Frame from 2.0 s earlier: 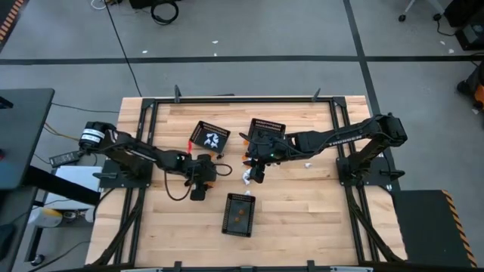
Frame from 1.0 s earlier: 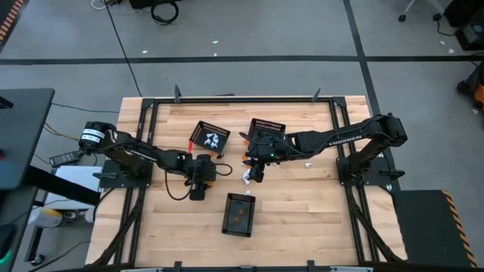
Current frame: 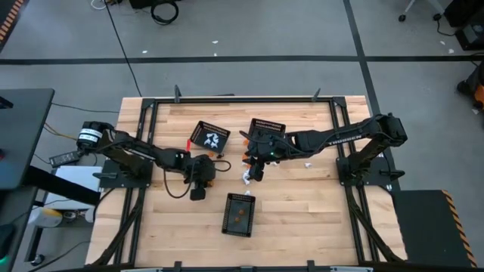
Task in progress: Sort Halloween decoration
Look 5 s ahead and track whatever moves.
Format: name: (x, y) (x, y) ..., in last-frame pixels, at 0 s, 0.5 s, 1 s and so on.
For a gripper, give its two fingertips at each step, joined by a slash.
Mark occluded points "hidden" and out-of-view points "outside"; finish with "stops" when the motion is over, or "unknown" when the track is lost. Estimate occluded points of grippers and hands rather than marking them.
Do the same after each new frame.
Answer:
orange pumpkin decoration: (210, 184) (212, 183) (213, 182) (214, 181) (214, 180) (216, 177) (217, 173) (219, 170) (220, 168) (223, 169) (226, 174)
robot's left gripper: (212, 183)/(211, 187) (215, 183)/(214, 187) (215, 181)/(215, 185) (216, 178)/(215, 182) (216, 179)/(216, 183) (217, 176)/(217, 180) (217, 176)/(217, 180) (220, 168)/(220, 171) (221, 165)/(222, 169) (223, 166)/(224, 169) (225, 173)/(225, 177)
robot's right gripper: (243, 161)/(245, 154) (242, 161)/(245, 154) (242, 161)/(245, 154) (233, 180)/(234, 173) (222, 188)/(223, 181) (220, 181)/(221, 175) (222, 173)/(223, 166) (223, 170)/(222, 163) (224, 168)/(222, 161) (223, 171)/(222, 163) (225, 176)/(223, 168)

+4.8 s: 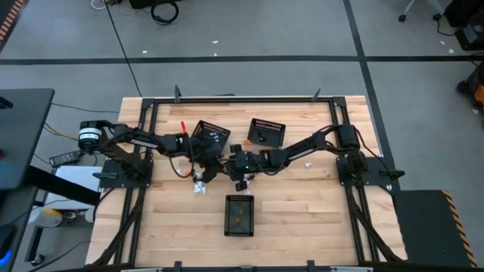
orange pumpkin decoration: (224, 170) (230, 179) hidden hidden (236, 215) stops
robot's left gripper: (224, 168)/(224, 172) (228, 180)/(228, 183) (234, 193)/(233, 197) (230, 209)/(229, 212) (231, 206)/(229, 214) (216, 186)/(215, 193) (210, 166)/(211, 174) (198, 159)/(200, 166) (185, 164)/(188, 171) (188, 168)/(190, 178) (188, 171)/(191, 179)
robot's right gripper: (223, 173)/(222, 165) (228, 182)/(226, 174) (234, 201)/(232, 192) (240, 212)/(238, 204) (239, 210)/(238, 201) (234, 194)/(235, 185) (228, 174)/(229, 169) (239, 163)/(240, 158) (243, 150)/(244, 145) stops

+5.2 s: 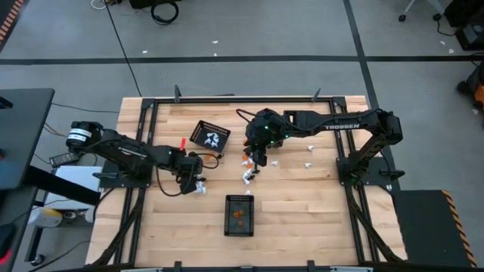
robot's left gripper: (189, 172)/(191, 179) (191, 175)/(192, 179) (194, 175)/(194, 176) (187, 183)/(191, 185) (182, 179)/(186, 182) (179, 181)/(184, 184) (175, 182)/(183, 186) (175, 183)/(181, 188) (176, 184)/(180, 187) (180, 184)/(184, 187) (197, 187)/(201, 189)
robot's right gripper: (244, 151)/(244, 146) (244, 151)/(244, 146) (250, 137)/(251, 131) stops

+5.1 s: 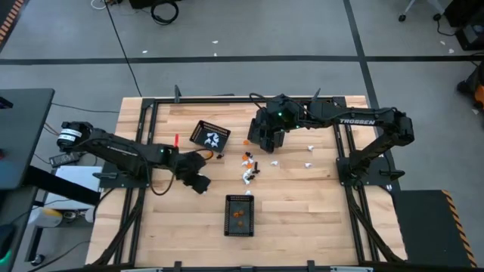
robot's left gripper: (203, 189)/(206, 191) (223, 196)/(224, 198) (238, 211)/(239, 215) (244, 211)/(245, 218) (240, 195)/(240, 204) (211, 178)/(213, 184) (200, 169)/(203, 175) stops
robot's right gripper: (251, 133)/(252, 128) (250, 135)/(252, 130) (248, 137)/(251, 132) (249, 150)/(252, 145) (254, 162)/(257, 157) (255, 167)/(259, 160) (253, 165)/(259, 160) (252, 166)/(259, 163) (252, 166)/(258, 164) (255, 167)/(256, 167) (251, 163)/(253, 163)

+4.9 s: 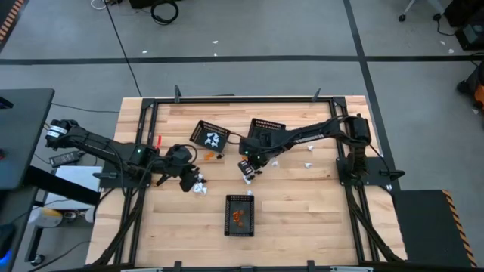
robot's right gripper: (252, 165)/(253, 165) (253, 141)/(254, 140) (265, 130)/(266, 129) (266, 133)/(269, 132) (261, 128)/(266, 126) (269, 141)/(274, 139) (278, 160)/(285, 158) (271, 165)/(278, 162) (271, 167)/(278, 164) (271, 169)/(276, 166) (271, 168)/(273, 167)

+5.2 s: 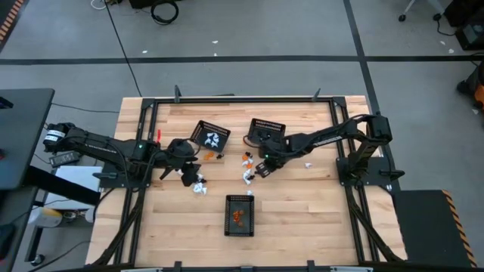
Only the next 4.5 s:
robot's left gripper: (198, 160)/(201, 166) (198, 160)/(201, 166) (199, 160)/(202, 165) (199, 160)/(202, 165) (200, 160)/(203, 165) (201, 159)/(205, 164) (202, 160)/(206, 165) (203, 160)/(206, 165) (201, 162)/(205, 167) (193, 173)/(196, 179)
robot's right gripper: (266, 168)/(268, 166) (263, 166)/(265, 164) (263, 161)/(269, 157) (262, 164)/(268, 161) (263, 167)/(268, 164) (265, 167)/(268, 165) (264, 167)/(267, 165) (257, 165)/(260, 163) (254, 164)/(257, 163) (253, 165)/(257, 162)

